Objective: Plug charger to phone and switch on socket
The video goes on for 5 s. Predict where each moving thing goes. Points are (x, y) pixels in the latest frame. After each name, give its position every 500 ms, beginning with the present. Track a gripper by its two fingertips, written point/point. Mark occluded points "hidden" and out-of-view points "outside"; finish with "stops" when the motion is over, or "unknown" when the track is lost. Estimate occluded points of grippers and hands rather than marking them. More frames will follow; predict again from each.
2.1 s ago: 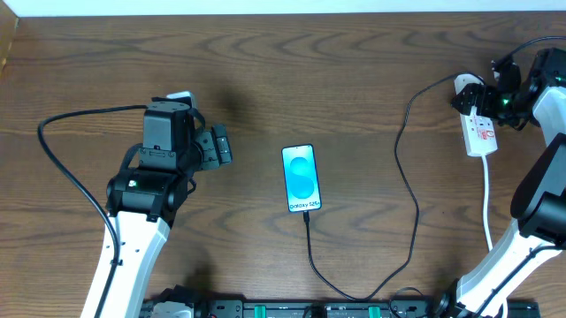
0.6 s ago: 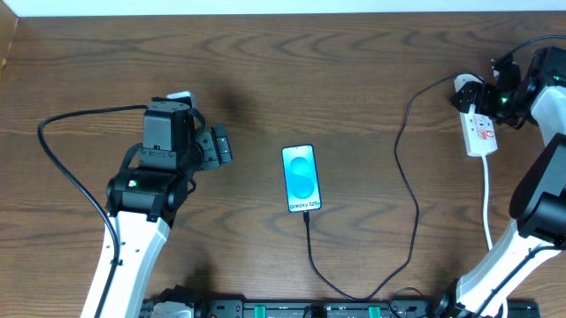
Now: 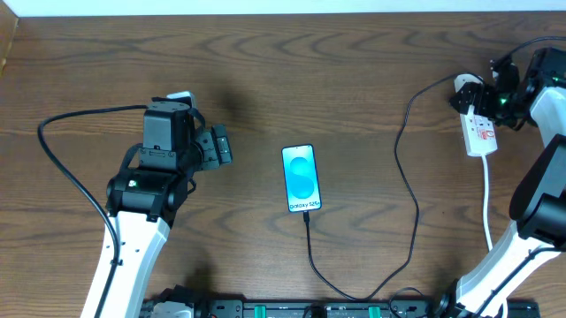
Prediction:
robot's left gripper: (180, 139)/(224, 133) (180, 139)/(224, 133) (180, 139)/(224, 133) (180, 139)/(224, 133) (180, 139)/(224, 133) (180, 139)/(224, 133) (180, 139)/(224, 133) (178, 167)/(221, 161) (171, 153)/(214, 150) (148, 167)/(191, 160) (147, 186)/(188, 174)
robot's right gripper: (444, 102)/(475, 112) (443, 104)/(474, 114) (428, 116)/(456, 131) (455, 118)/(492, 134) (481, 105)/(526, 122) stops

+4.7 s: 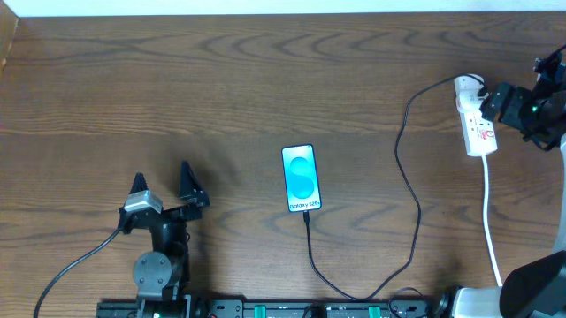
robot's left gripper: (142, 174)/(184, 163) (149, 184)/(192, 175) (158, 181)/(202, 177) stops
robot's right gripper: (482, 105)/(526, 123) (482, 106)/(526, 124) (482, 106)/(526, 124) (482, 106)/(526, 124) (482, 106)/(526, 124) (482, 106)/(526, 124) (482, 106)/(526, 124) (501, 97)/(551, 116) (496, 68)/(548, 80) (447, 96)/(495, 98) (441, 134)/(492, 132)

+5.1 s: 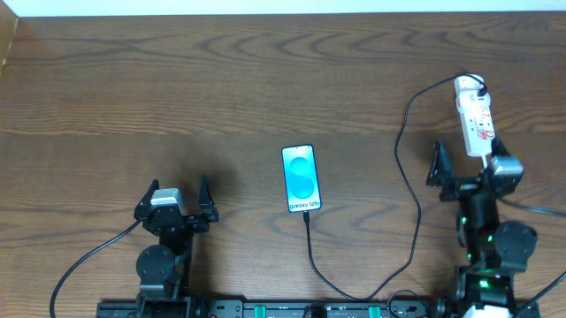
robot's right gripper: (439, 144)/(489, 142) (438, 159)/(490, 156) (434, 170)/(484, 168) (422, 176)/(471, 175) (416, 179)/(466, 174) stops

